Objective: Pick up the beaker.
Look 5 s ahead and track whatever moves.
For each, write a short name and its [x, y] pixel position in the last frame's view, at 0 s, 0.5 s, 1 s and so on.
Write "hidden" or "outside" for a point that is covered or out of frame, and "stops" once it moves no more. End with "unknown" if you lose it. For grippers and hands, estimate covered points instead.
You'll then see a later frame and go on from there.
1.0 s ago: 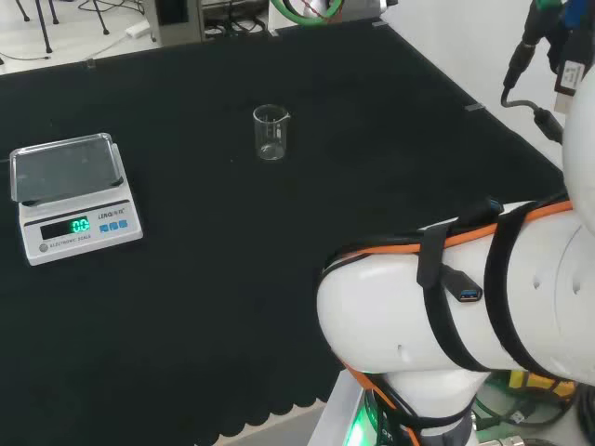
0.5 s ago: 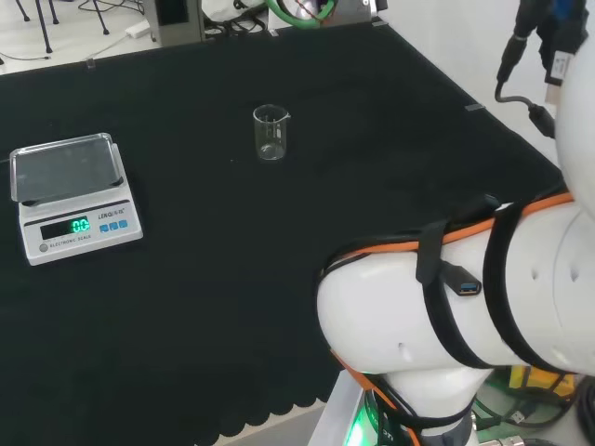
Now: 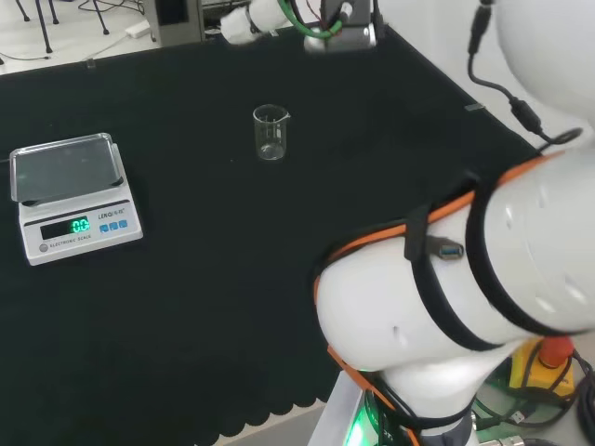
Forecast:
robot's hand: [258, 7] [274, 74] [263, 105] [262, 110] [287, 107] [291, 90] [266, 98] [264, 105] [272, 132] [283, 151] [277, 134]

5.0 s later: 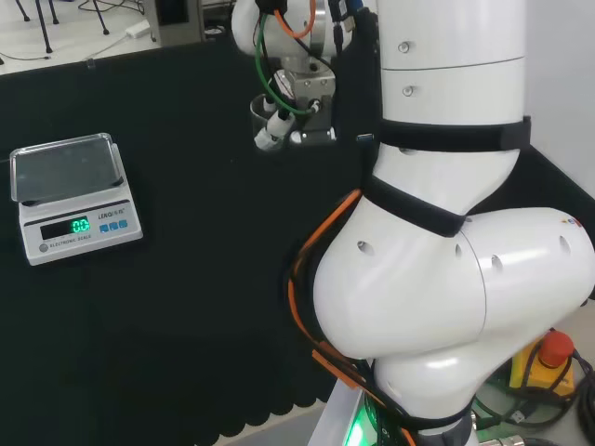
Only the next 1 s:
clear glass beaker: [268, 123] [201, 118] [133, 113]
robot's hand: [277, 134] [233, 104] [162, 119]

